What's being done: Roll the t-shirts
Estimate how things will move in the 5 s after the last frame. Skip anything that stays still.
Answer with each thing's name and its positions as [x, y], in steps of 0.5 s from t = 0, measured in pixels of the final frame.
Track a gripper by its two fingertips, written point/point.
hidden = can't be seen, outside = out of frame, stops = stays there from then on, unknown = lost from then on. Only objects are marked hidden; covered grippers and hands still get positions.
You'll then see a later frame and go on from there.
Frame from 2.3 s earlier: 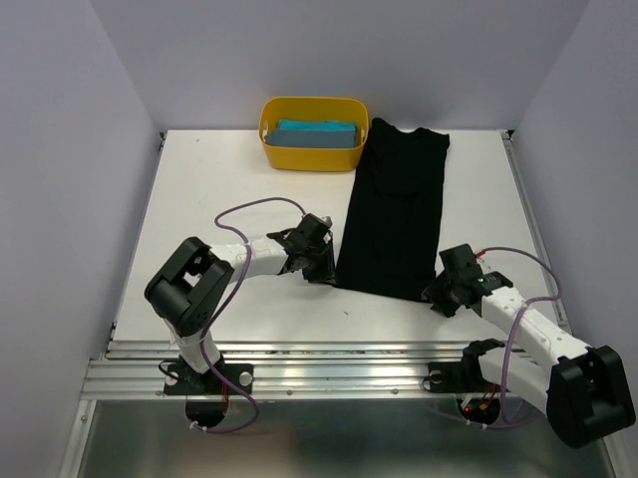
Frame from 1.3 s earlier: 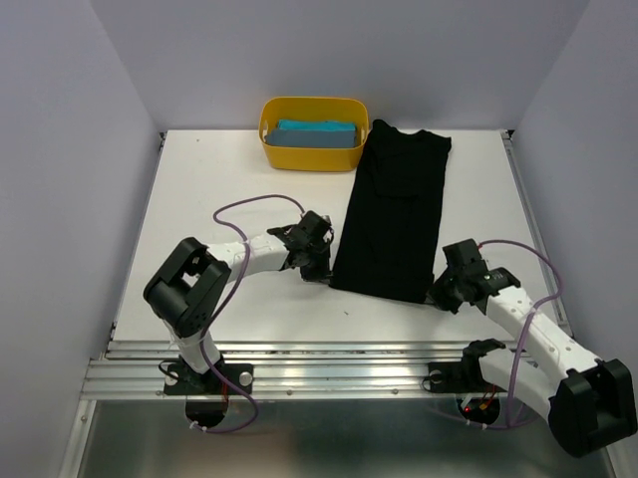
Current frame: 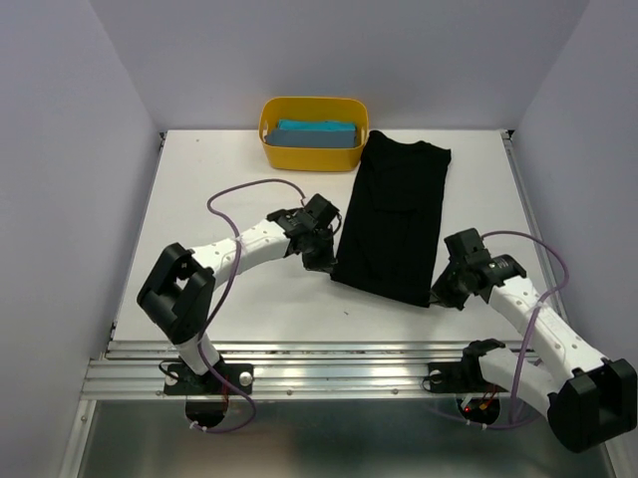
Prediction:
robot's left gripper: [332, 270]/[332, 270] [333, 259]/[333, 259] [336, 250]/[336, 250] [338, 249]/[338, 249] [329, 245]/[338, 245] [340, 234]/[340, 234] [338, 259]/[338, 259] [347, 246]/[347, 246] [339, 266]/[339, 266] [314, 241]/[335, 240] [312, 256]/[334, 255]
robot's right gripper: [432, 299]/[432, 299] [432, 285]/[432, 285] [434, 278]/[434, 278] [433, 276]/[433, 276] [430, 270]/[442, 278] [423, 266]/[423, 266] [424, 280]/[424, 280] [410, 266]/[410, 266] [401, 276]/[401, 276] [422, 271]/[434, 280] [424, 292]/[440, 308]

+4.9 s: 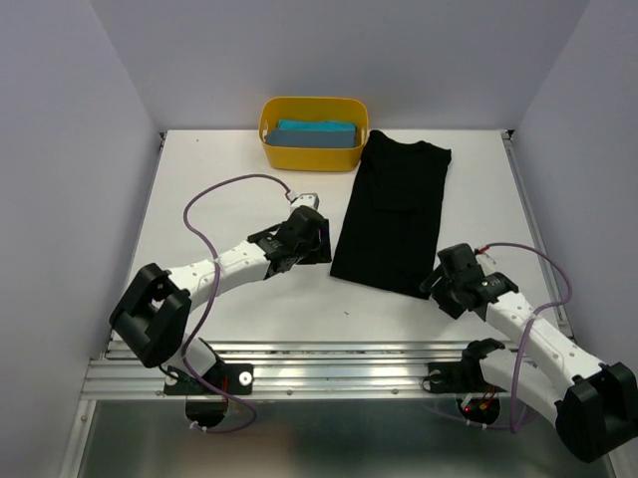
black t-shirt: [392, 216] [392, 216] [392, 216] [392, 216] [392, 225] [392, 233] stops
robot's left gripper: [308, 253]/[330, 253] [321, 268]/[338, 267] [329, 270]/[339, 269] [336, 269]/[336, 269] [338, 276]/[338, 276] [333, 282]/[333, 282] [335, 279]/[335, 279] [331, 285]/[331, 285] stops
robot's right gripper: [424, 288]/[441, 304] [421, 288]/[433, 301] [421, 285]/[431, 296] [426, 291]/[426, 291] [428, 304]/[428, 304] [432, 306]/[432, 306] [427, 302]/[439, 312] [426, 289]/[426, 289] [423, 300]/[423, 300] [419, 293]/[434, 306] [417, 317]/[426, 324]

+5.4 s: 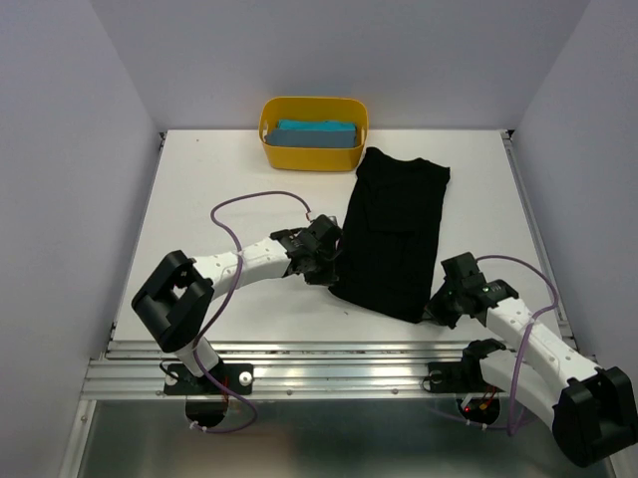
black t-shirt: [391, 237] [391, 232] [392, 226] [392, 223] [392, 222] stops
robot's left gripper: [333, 283]/[333, 283] [335, 274]/[335, 274] [335, 256]/[335, 256] [338, 249]/[338, 249] [340, 246]/[340, 246] [339, 240]/[339, 240] [324, 234]/[344, 236] [335, 216]/[335, 216] [348, 255]/[348, 255] [355, 239]/[355, 239] [338, 238]/[338, 238]
robot's right gripper: [422, 316]/[422, 316] [426, 305]/[426, 305] [429, 292]/[429, 292] [430, 284]/[430, 284] [431, 279]/[431, 279] [433, 269]/[437, 272] [431, 254]/[436, 258] [406, 254]/[406, 254] [402, 261]/[402, 261] [412, 264]/[412, 264] [412, 261]/[412, 261]

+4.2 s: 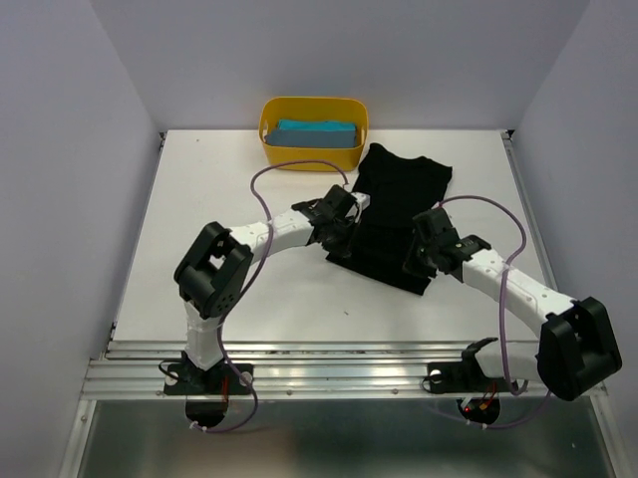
black t-shirt: [392, 220] [392, 218] [392, 216] [392, 216] [392, 216] [385, 244] [381, 247] [380, 248] [380, 249] [380, 246] [380, 240]
robot's left gripper: [350, 254]/[350, 254] [348, 237]/[348, 237] [334, 237]/[334, 237] [342, 232]/[342, 232] [342, 240]/[342, 240] [333, 273]/[333, 273] [311, 268]/[330, 269] [313, 294]/[331, 292] [321, 296]/[323, 296] [323, 292]/[323, 292] [320, 279]/[320, 279]
robot's right gripper: [404, 268]/[404, 268] [412, 266]/[412, 266] [413, 250]/[413, 250] [421, 256]/[421, 256] [423, 264]/[423, 264] [422, 294]/[422, 294] [410, 279]/[429, 292] [410, 305]/[429, 319] [415, 314]/[420, 318] [420, 308]/[420, 308] [420, 294]/[420, 294]

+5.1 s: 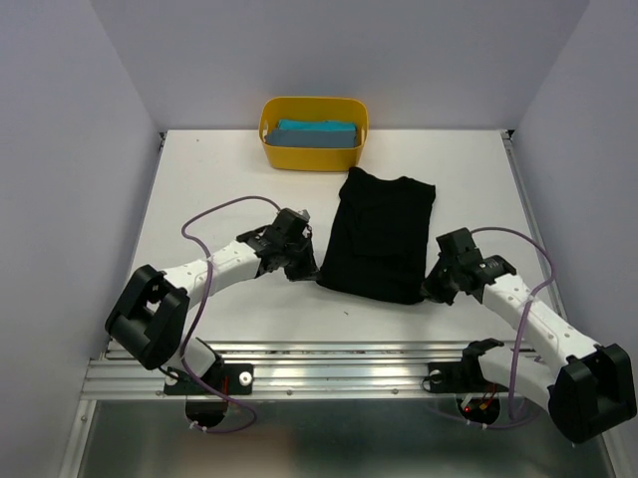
robot's left gripper: [320, 277]/[320, 277] [316, 285]/[316, 285] [298, 280]/[317, 277] [326, 264]/[326, 264] [322, 273]/[322, 273] [324, 259]/[324, 259] [311, 279]/[318, 279] [305, 283]/[318, 281] [303, 291]/[315, 288] [310, 290]/[310, 290] [308, 289]/[308, 289]
robot's right gripper: [420, 293]/[420, 293] [412, 306]/[416, 309] [409, 286]/[429, 297] [413, 292]/[413, 292] [412, 295]/[412, 295] [407, 283]/[407, 283] [399, 305]/[402, 306] [397, 305]/[400, 306] [404, 308]/[420, 315] [402, 315]/[413, 323] [404, 318]/[406, 320]

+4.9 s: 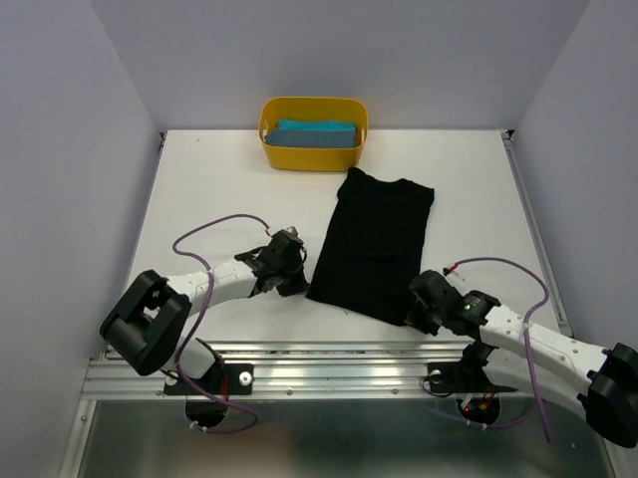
robot's left gripper: [309, 289]/[309, 289] [299, 289]/[314, 285] [300, 295]/[314, 292] [310, 294]/[310, 294] [316, 275]/[316, 275] [316, 267]/[316, 267] [315, 269]/[315, 269] [315, 268]/[315, 268] [313, 268]/[313, 268] stops
robot's right gripper: [405, 319]/[406, 320] [405, 319]/[415, 326] [401, 320]/[408, 325] [405, 319]/[405, 319] [408, 305]/[408, 305] [408, 305]/[409, 306] [395, 296]/[411, 301] [401, 288]/[402, 289] [395, 298]/[398, 298] [391, 302]/[413, 313] [394, 316]/[405, 325]

